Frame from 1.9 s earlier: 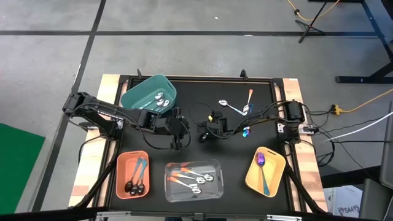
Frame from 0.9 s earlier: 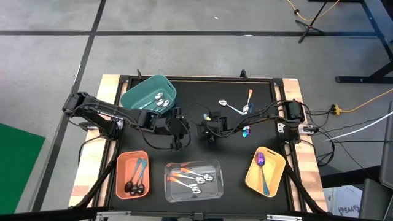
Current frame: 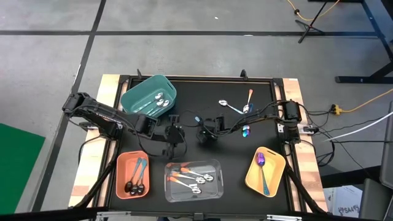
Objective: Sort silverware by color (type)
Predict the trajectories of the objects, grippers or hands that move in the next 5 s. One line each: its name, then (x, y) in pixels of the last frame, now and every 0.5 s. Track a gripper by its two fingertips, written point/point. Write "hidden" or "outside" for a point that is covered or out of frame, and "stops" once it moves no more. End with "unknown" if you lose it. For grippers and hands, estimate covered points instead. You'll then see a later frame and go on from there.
black spoon with blue handle: (204, 129) (196, 127) (177, 125) (175, 120) (175, 120) (174, 120) (174, 120) (174, 120) (174, 121) (171, 124) (161, 139)
robot's left gripper: (184, 136)/(183, 140) (178, 143)/(178, 147) (165, 133)/(166, 136) (157, 108)/(159, 109) (163, 105)/(166, 106) (165, 110)/(168, 112) (167, 111)/(170, 112) (168, 111)/(171, 112) (170, 111)/(170, 112) (170, 112)/(170, 112) (165, 135)/(165, 135)
robot's right gripper: (206, 129)/(206, 129) (197, 127)/(197, 127) (179, 125)/(179, 125) (172, 114)/(172, 114) (170, 114)/(170, 114) (170, 115)/(170, 115) (170, 116)/(170, 116) (170, 116)/(170, 116) (170, 116)/(170, 116) (169, 116)/(170, 114) (177, 128)/(178, 125)

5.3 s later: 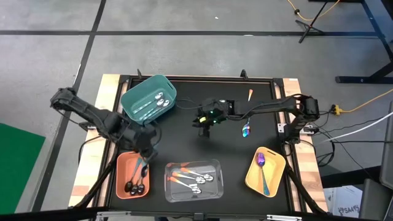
black spoon with blue handle: (149, 160) (136, 175) stops
robot's left gripper: (154, 154)/(154, 154) (143, 171)/(143, 171) (140, 170)/(141, 170) (140, 169)/(140, 169) (139, 168)/(141, 170) (140, 169)/(142, 171) (159, 156)/(160, 158) (168, 139)/(170, 141) (175, 127)/(177, 129) stops
robot's right gripper: (192, 126)/(193, 123) (200, 119)/(202, 116) (201, 119)/(202, 116) (201, 119)/(202, 116) (201, 119)/(203, 116) (211, 118)/(213, 114) (227, 111)/(228, 107) (240, 99)/(242, 96) (238, 103)/(240, 100) (238, 110)/(240, 108) (238, 113)/(239, 111)

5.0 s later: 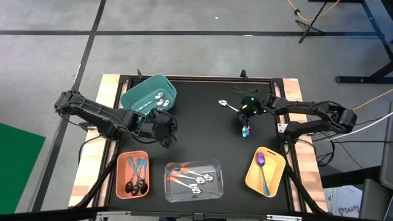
silver spoon with white handle: (232, 107) (232, 107) (232, 107) (232, 107) (232, 107) (230, 107) (224, 103) (218, 99) (214, 92) (209, 104) (208, 114)
robot's left gripper: (175, 125)/(177, 127) (175, 125)/(177, 127) (175, 125)/(177, 127) (175, 125)/(177, 127) (175, 124)/(177, 127) (175, 124)/(177, 127) (175, 124)/(177, 127) (175, 118)/(176, 121) (186, 102)/(188, 105) (201, 106)/(201, 110) (204, 111)/(205, 115)
robot's right gripper: (238, 113)/(239, 111) (237, 112)/(239, 109) (238, 114)/(240, 112) (238, 113)/(239, 112) (238, 112)/(238, 112) (238, 113)/(238, 113) (232, 110)/(232, 110) (224, 105)/(224, 105) (218, 97)/(218, 97) (212, 110)/(212, 110) (211, 120)/(211, 120)

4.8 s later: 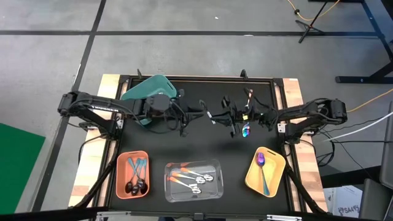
silver spoon with white handle: (208, 112) (208, 117) (210, 125) (212, 129) (211, 129) (209, 125) (208, 125) (205, 123) (203, 121) (185, 111) (155, 102)
robot's left gripper: (203, 111)/(203, 115) (206, 113)/(207, 116) (210, 121)/(209, 125) (212, 128)/(211, 132) (212, 128)/(211, 132) (213, 126)/(212, 130) (213, 126)/(213, 127) (213, 126)/(213, 126) (210, 123)/(210, 123) (190, 107)/(190, 107) (162, 92)/(163, 92)
robot's right gripper: (211, 117)/(211, 117) (211, 122)/(211, 122) (214, 131)/(214, 131) (216, 133)/(215, 133) (215, 133)/(215, 132) (213, 129)/(213, 128) (213, 128)/(213, 128) (213, 129)/(212, 127) (217, 133)/(214, 127) (218, 130)/(215, 124) (215, 126)/(213, 121)

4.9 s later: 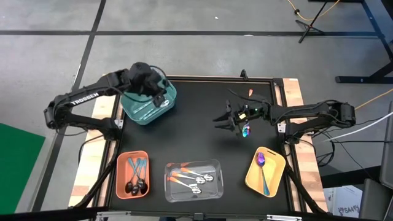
silver spoon with white handle: (157, 102) (151, 103) (151, 105) (151, 107) stops
robot's left gripper: (167, 92)/(168, 93) (153, 95)/(153, 95) (155, 102)/(155, 102) (156, 104)/(156, 104) (157, 103)/(158, 104) (158, 102)/(160, 104) (155, 104)/(156, 106) (154, 103)/(155, 106) (164, 113)/(165, 116) (175, 118)/(176, 121) (176, 123)/(177, 126)
robot's right gripper: (215, 126)/(214, 122) (214, 125)/(213, 120) (214, 125)/(213, 120) (214, 125)/(213, 120) (214, 125)/(213, 120) (214, 125)/(213, 120) (214, 122)/(213, 117) (214, 114)/(215, 110) (231, 93)/(234, 92) (243, 96)/(248, 96) (246, 98)/(251, 98)

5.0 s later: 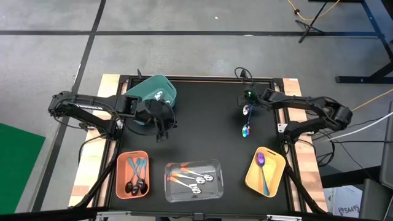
silver spoon with orange handle: (248, 101) (248, 101) (248, 101) (248, 102) (248, 102) (234, 102) (217, 103) (197, 110) (194, 122) (190, 134) (187, 145)
robot's left gripper: (176, 123)/(177, 126) (176, 121)/(177, 125) (176, 121)/(177, 125) (176, 121)/(177, 125) (176, 121)/(177, 125) (176, 121)/(177, 125) (174, 117)/(175, 121) (150, 108)/(151, 111) (128, 99)/(128, 103) (138, 109)/(138, 113) (150, 125)/(150, 129)
robot's right gripper: (246, 98)/(251, 98) (246, 103)/(251, 103) (245, 103)/(249, 103) (247, 103)/(248, 103) (245, 102)/(245, 102) (238, 103)/(238, 103) (218, 105)/(218, 105) (200, 115)/(200, 115) (195, 130)/(195, 130) (196, 142)/(196, 142) (192, 149)/(192, 149)

